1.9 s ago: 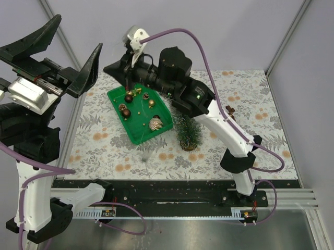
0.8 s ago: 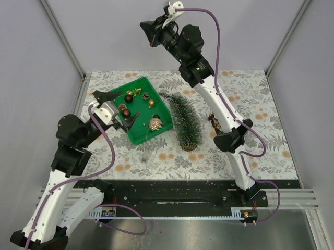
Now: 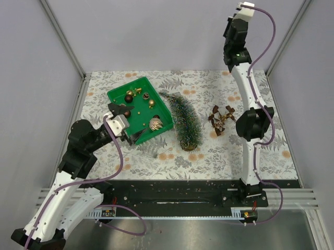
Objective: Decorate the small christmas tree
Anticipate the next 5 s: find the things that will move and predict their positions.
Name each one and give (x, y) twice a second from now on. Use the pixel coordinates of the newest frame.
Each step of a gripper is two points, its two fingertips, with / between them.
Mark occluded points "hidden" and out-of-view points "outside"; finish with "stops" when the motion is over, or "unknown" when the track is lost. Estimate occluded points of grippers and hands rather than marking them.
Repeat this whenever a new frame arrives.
thin wire string lights: (182, 116) (184, 119) (186, 122) (188, 129) (186, 132) (183, 135) stops
robot's left gripper: (136, 107)/(148, 127) (140, 109)/(151, 129) (144, 109)/(155, 131) (158, 116)/(166, 138) (174, 124)/(179, 145) (188, 131)/(192, 152) (192, 131)/(196, 149) (195, 138)/(198, 148) (196, 141)/(196, 141) (193, 142)/(193, 142) (193, 142)/(193, 142)
robot's right gripper: (234, 24)/(234, 24) (251, 46)/(251, 46) (259, 89)/(259, 89) (247, 108)/(247, 108) (218, 123)/(218, 123) (199, 126)/(199, 126) (180, 134)/(180, 134) (180, 132)/(180, 132) (184, 131)/(185, 129) (193, 142)/(200, 133) (207, 154)/(214, 143)

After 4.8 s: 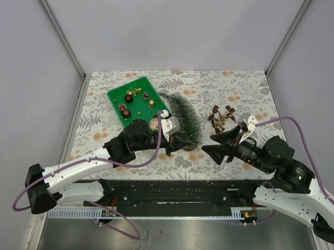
thin wire string lights: (182, 136) (182, 136) (182, 136) (182, 136) (182, 134) (181, 134) (178, 134) (175, 128) (175, 124) (178, 125) (182, 126)
robot's left gripper: (193, 142)/(193, 142) (192, 142)/(192, 142) (192, 142)/(192, 142) (192, 141)/(192, 141) (188, 140)/(188, 140) (173, 139)/(173, 139) (166, 144)/(166, 144) (157, 131)/(157, 131) (153, 121)/(153, 121) (157, 114)/(160, 116) (156, 113)/(164, 121)
robot's right gripper: (201, 146)/(209, 136) (210, 162)/(217, 151) (197, 159)/(207, 153) (191, 145)/(197, 143) (208, 139)/(208, 139) (213, 119)/(213, 119) (183, 82)/(183, 82) (159, 63)/(159, 63) (167, 45)/(167, 45) (205, 61)/(205, 61) (229, 73)/(229, 73)

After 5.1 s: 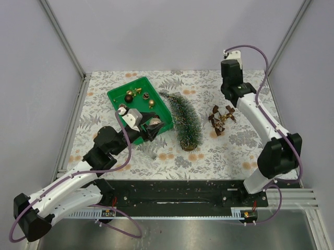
thin wire string lights: (183, 126) (185, 130) (184, 134) (183, 137) (182, 137) (182, 137) (182, 137) (181, 137) (179, 136) stops
robot's left gripper: (156, 114)/(165, 122) (166, 122)/(172, 132) (170, 123)/(175, 133) (178, 155)/(177, 168) (178, 165)/(175, 176) (188, 163)/(186, 172) (189, 166)/(189, 166) (182, 170)/(182, 170) (168, 160)/(168, 160) (157, 159)/(157, 159) (154, 161)/(154, 161)
robot's right gripper: (238, 81)/(238, 81) (245, 111)/(245, 111) (219, 148)/(219, 148) (190, 154)/(190, 154) (182, 152)/(182, 152) (182, 151)/(182, 151) (183, 150)/(183, 150) (191, 158)/(195, 158) (202, 145)/(211, 146) (182, 103)/(201, 98) (160, 88)/(178, 74)

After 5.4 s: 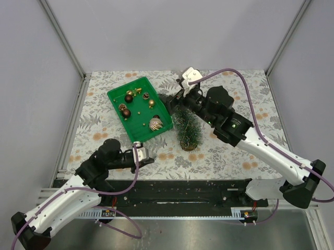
small green Christmas tree: (185, 121) (185, 121) (184, 123) (185, 130) (185, 137) (185, 144) (178, 147) (173, 145) (169, 143) stops
robot's left gripper: (154, 161)/(154, 161) (153, 160)/(153, 160) (151, 159)/(151, 159) (146, 144)/(146, 144) (150, 113)/(150, 113) (176, 95)/(176, 95) (210, 86)/(210, 86) (216, 98)/(216, 98) (216, 99)/(216, 99) stops
robot's right gripper: (159, 96)/(176, 80) (147, 106)/(160, 87) (162, 92)/(163, 90) (184, 96)/(185, 95) (179, 107)/(180, 106) (171, 113)/(172, 112) (158, 120)/(158, 119) (154, 132)/(161, 113) (184, 124)/(200, 104) (203, 122)/(221, 116) (197, 111)/(212, 110)

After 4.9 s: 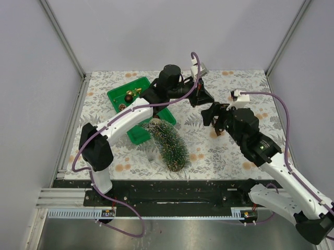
thin wire string lights: (172, 140) (172, 140) (172, 140) (173, 140) (173, 143) (173, 144) (172, 145) (169, 146) (165, 146) stops
robot's left gripper: (214, 100)/(214, 100) (213, 101)/(213, 101) (213, 102)/(213, 102) (208, 94)/(214, 105) (164, 74)/(176, 86) (134, 93)/(150, 104) (129, 110)/(142, 124) (140, 121)/(147, 137) (141, 121)/(148, 134) (140, 126)/(146, 139) (142, 143)/(145, 157)
robot's right gripper: (202, 112)/(218, 111) (195, 107)/(204, 107) (197, 107)/(202, 107) (205, 107)/(205, 107) (212, 120)/(212, 120) (209, 135)/(209, 135) (201, 137)/(201, 137) (180, 156)/(180, 156) (158, 163)/(158, 163) (151, 153)/(151, 153) (153, 154)/(153, 154)

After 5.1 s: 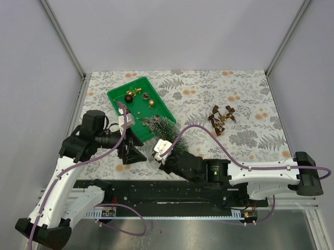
robot's left gripper: (144, 144)/(147, 158) (149, 137)/(152, 148) (152, 143)/(153, 150) (152, 148)/(153, 151) (152, 151)/(152, 151) (151, 146)/(151, 146) (149, 140)/(149, 140) (148, 136)/(148, 136) (151, 129)/(151, 129) (163, 124)/(163, 124) (167, 123)/(169, 125)
robot's right gripper: (152, 154)/(152, 154) (151, 154)/(151, 154) (150, 155)/(150, 155) (149, 155)/(149, 155) (148, 154)/(148, 154) (148, 155)/(149, 153) (155, 155)/(165, 140) (152, 141)/(169, 123) (153, 123)/(169, 108) (154, 127)/(159, 120) (153, 131)/(158, 125)

